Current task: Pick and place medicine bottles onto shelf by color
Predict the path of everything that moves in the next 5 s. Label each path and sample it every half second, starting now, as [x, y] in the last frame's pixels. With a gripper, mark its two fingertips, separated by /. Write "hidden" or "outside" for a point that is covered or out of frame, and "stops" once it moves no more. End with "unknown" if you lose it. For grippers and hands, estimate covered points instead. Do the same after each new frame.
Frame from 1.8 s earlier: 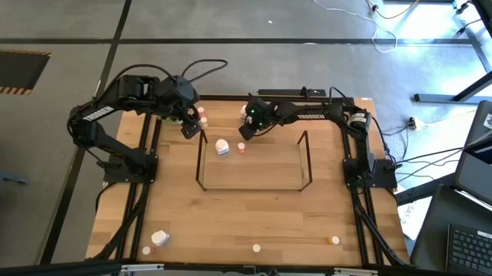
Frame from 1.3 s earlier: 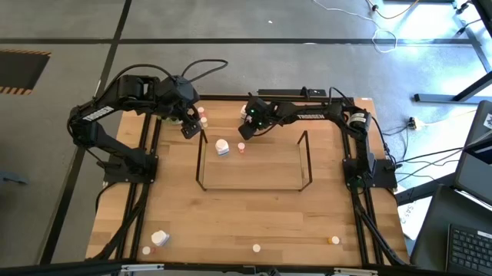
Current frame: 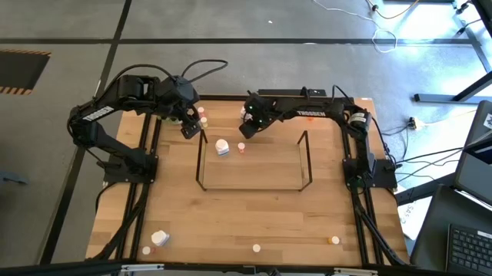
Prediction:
robot's right gripper: [249, 127]/[252, 124] [253, 130]/[257, 127] [255, 145]/[257, 141] [255, 146]/[257, 142] [256, 141]/[258, 137] [252, 134]/[254, 129] [254, 140]/[256, 135] [256, 146]/[257, 142] [258, 150]/[260, 145] stops

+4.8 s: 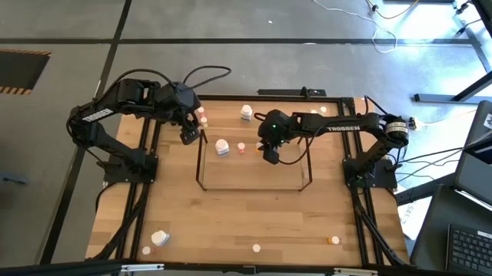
robot's right gripper: [259, 149]/[259, 144] [259, 150]/[260, 145] [257, 152]/[258, 147] [258, 152]/[258, 146] [258, 153]/[258, 147] [257, 151]/[258, 146] [258, 151]/[259, 145] [257, 152]/[259, 144] [260, 143]/[261, 135] [286, 121]/[292, 115] [314, 110]/[322, 107]

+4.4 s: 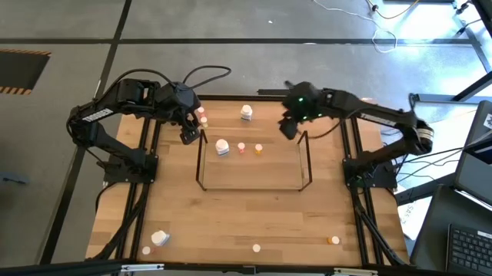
robot's right gripper: [279, 123]/[284, 116] [309, 112]/[317, 108] [321, 106]/[330, 104] [320, 109]/[329, 108] [318, 108]/[327, 108] stops

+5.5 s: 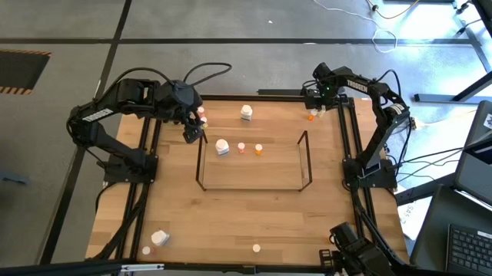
small beige bottle with white cap: [321, 112] [320, 109] hidden hidden hidden hidden hidden hidden [282, 150] stops
robot's left gripper: [199, 110]/[205, 122] [199, 110]/[205, 122] [199, 110]/[205, 122] [199, 110]/[205, 122] [199, 110]/[205, 122] [206, 116]/[210, 129] stops
robot's right gripper: [319, 111]/[325, 111] [319, 111]/[325, 111] [321, 106]/[326, 104] [304, 98]/[309, 94] [285, 124]/[286, 119] [286, 138]/[285, 133] [283, 150]/[282, 144] stops

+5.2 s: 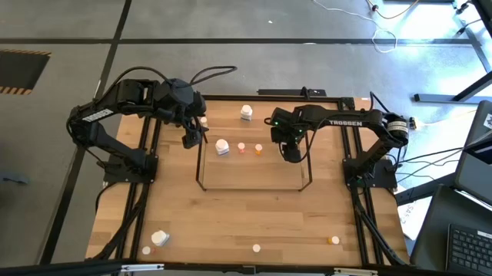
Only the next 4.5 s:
robot's left gripper: [206, 116]/[209, 129] [206, 116]/[209, 129] [205, 116]/[208, 129] [198, 117]/[202, 130] [187, 125]/[193, 137] [182, 153]/[190, 163] [168, 179]/[178, 187] [159, 214]/[169, 223] [151, 226]/[161, 233] [152, 238]/[161, 247]
robot's right gripper: [283, 150]/[282, 142] [282, 155]/[281, 147] [284, 150]/[283, 142] [280, 142]/[279, 133] [284, 136]/[284, 127] [286, 134]/[285, 124] [286, 140]/[284, 130] [290, 152]/[285, 143] stops

